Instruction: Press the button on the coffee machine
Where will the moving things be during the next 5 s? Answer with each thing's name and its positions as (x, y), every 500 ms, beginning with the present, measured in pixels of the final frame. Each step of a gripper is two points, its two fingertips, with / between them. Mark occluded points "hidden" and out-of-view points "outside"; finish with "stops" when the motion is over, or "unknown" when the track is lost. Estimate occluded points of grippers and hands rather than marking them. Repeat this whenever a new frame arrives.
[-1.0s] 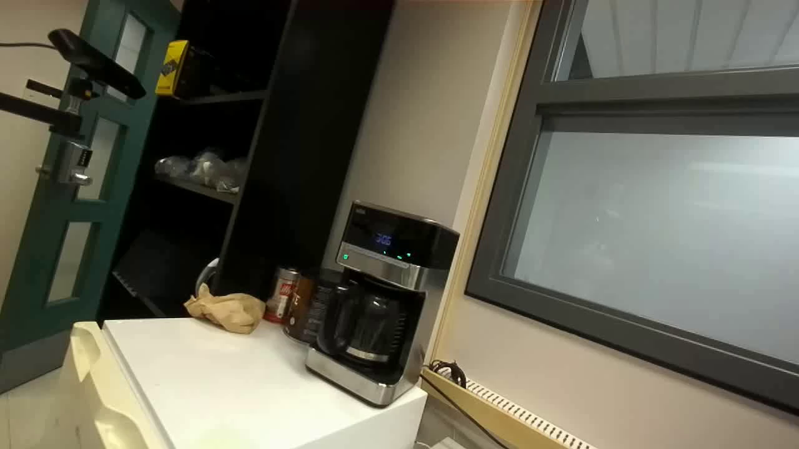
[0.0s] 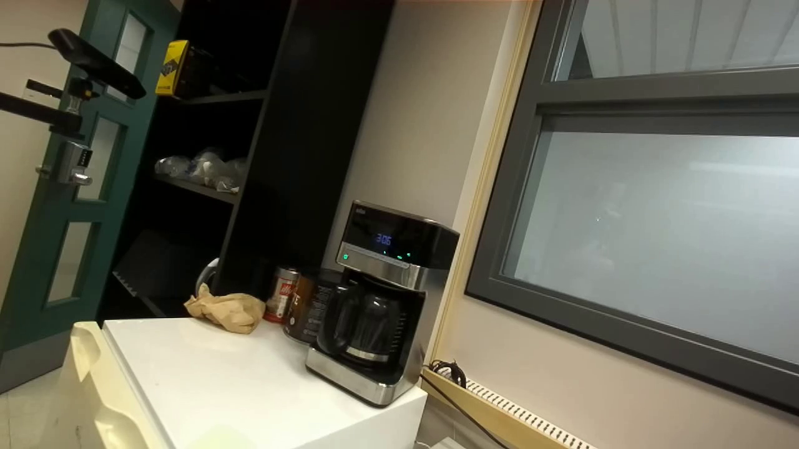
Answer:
gripper: outside outside (237, 100)/(201, 103) (294, 172)/(293, 172) (324, 211)/(323, 211) (331, 230)/(330, 230) (331, 247)/(330, 248) (335, 259)/(334, 260) (338, 256)/(337, 256) (342, 257)/(342, 257) (345, 259)/(344, 259)

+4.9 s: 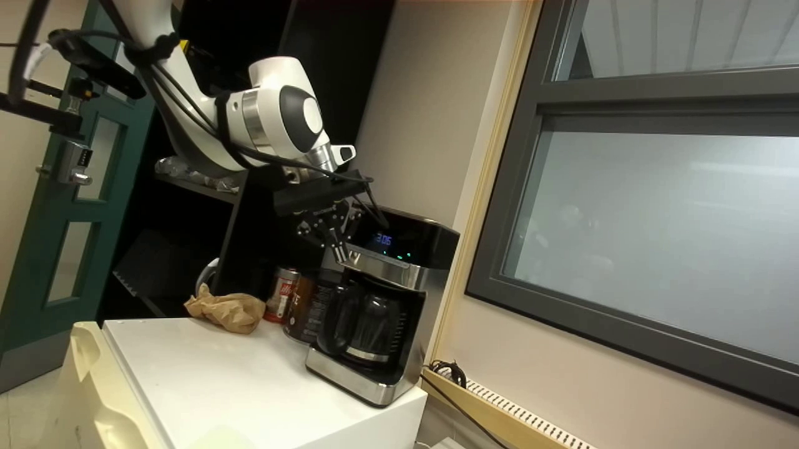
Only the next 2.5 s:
gripper: (345, 259)/(344, 259) (345, 261)/(344, 261) (343, 260)/(342, 260) (342, 259)/(342, 259) (338, 266)/(338, 266) (317, 252)/(317, 252)

